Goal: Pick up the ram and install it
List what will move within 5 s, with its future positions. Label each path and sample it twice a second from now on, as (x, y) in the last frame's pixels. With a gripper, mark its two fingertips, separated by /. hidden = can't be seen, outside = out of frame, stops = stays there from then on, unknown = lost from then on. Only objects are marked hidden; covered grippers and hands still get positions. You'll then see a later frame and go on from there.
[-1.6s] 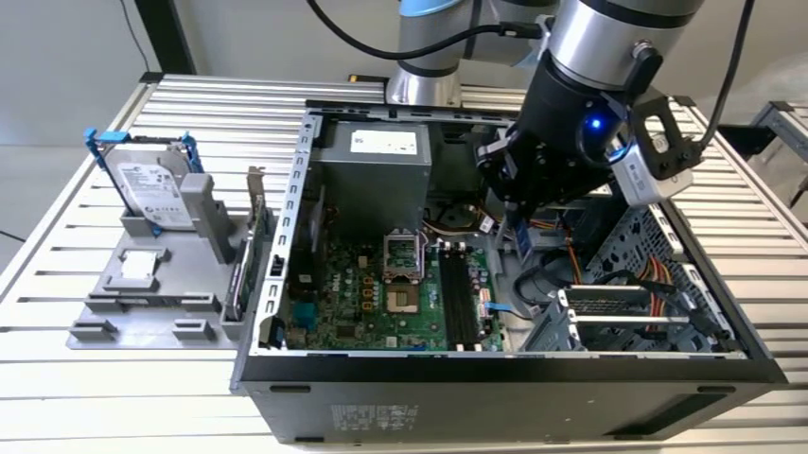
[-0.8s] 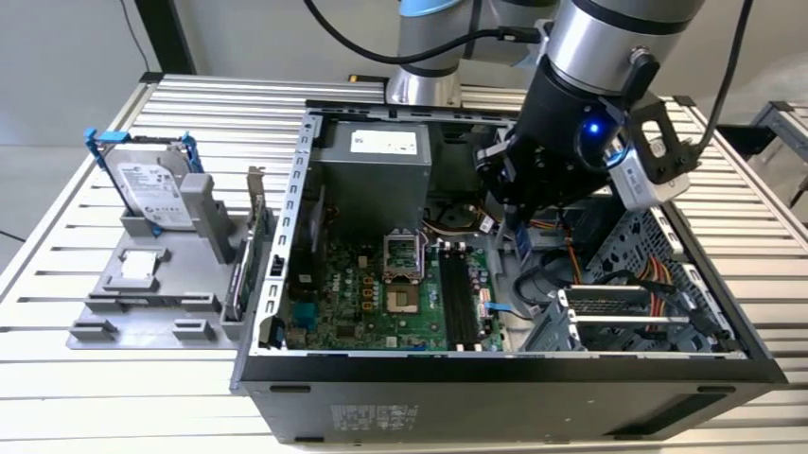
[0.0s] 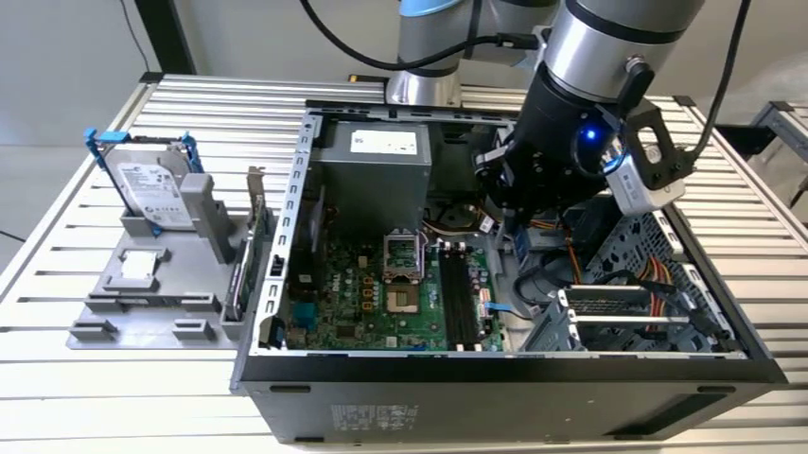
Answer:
blue RAM stick: (518, 241) (516, 242) (516, 245) (515, 246) (515, 247) (515, 247) (514, 249) (514, 251) (513, 254) (510, 256) (508, 259)
gripper: (514, 226)/(514, 226) (513, 229)/(513, 229) (512, 231)/(512, 231) (511, 233)/(511, 233) (511, 234)/(511, 234) (511, 234)/(511, 234) (511, 236)/(511, 236) (511, 239)/(511, 239) (510, 241)/(510, 241) (508, 244)/(508, 244) (506, 248)/(506, 248)

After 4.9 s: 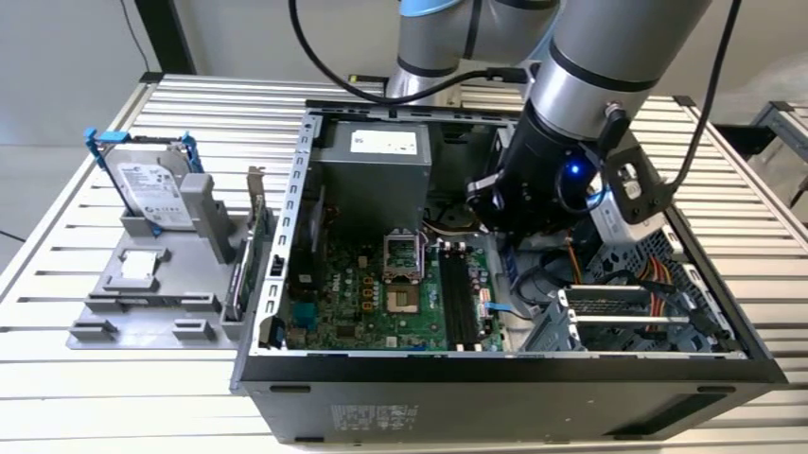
blue RAM stick: (509, 259) (507, 261) (505, 264) (503, 267) (502, 269) (500, 273) (498, 277) (496, 280) (494, 284) stops
gripper: (506, 247)/(506, 247) (504, 251)/(504, 251) (503, 254)/(503, 254) (502, 257)/(502, 257) (499, 258)/(499, 258) (497, 260)/(497, 260) (496, 264)/(496, 264) (494, 269)/(494, 269) (493, 273)/(493, 273) stops

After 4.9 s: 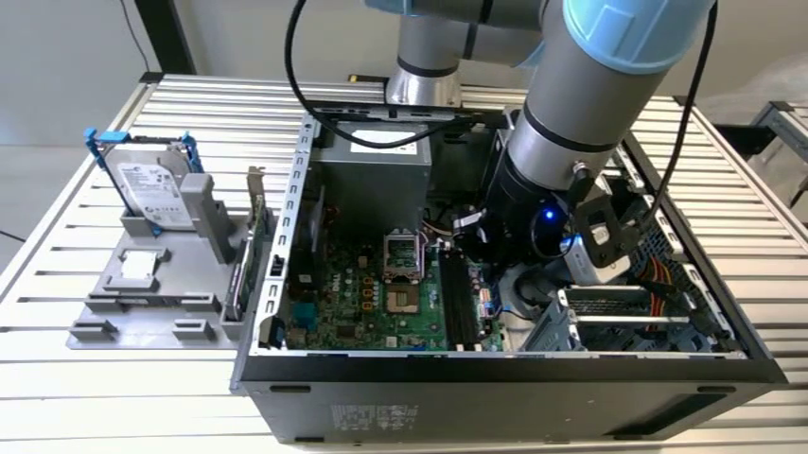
blue RAM stick: (492, 286) (492, 288) (492, 291) (491, 293) (490, 295) (487, 297) (486, 298) (484, 300) stops
gripper: (491, 276)/(491, 276) (491, 276)/(491, 276) (491, 279)/(491, 279) (490, 282)/(490, 282) (488, 284)/(488, 284) (486, 286)/(486, 286) (484, 288)/(484, 288) (481, 290)/(481, 290) stops

